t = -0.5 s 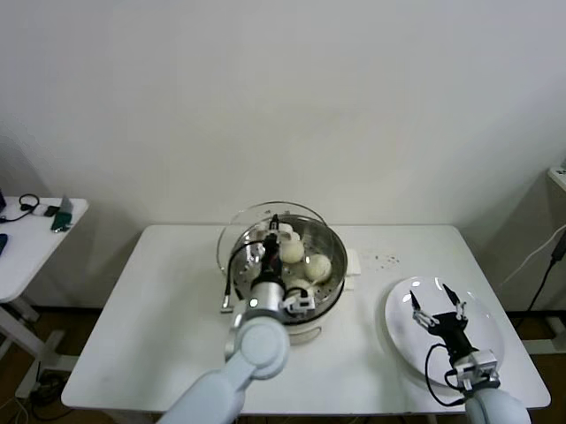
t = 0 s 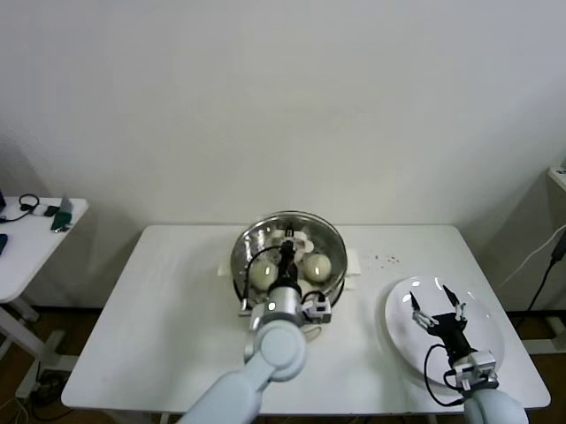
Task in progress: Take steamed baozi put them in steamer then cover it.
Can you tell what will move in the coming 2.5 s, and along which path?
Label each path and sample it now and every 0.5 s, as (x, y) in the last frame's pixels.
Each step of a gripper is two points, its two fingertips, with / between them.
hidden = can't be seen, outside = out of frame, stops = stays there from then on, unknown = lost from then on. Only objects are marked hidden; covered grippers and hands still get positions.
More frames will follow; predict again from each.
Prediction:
robot's left gripper: (291, 225)/(291, 227) (291, 229)/(292, 232) (291, 228)/(291, 231) (287, 221)/(288, 239) (274, 218)/(279, 245) (226, 232)/(244, 259)

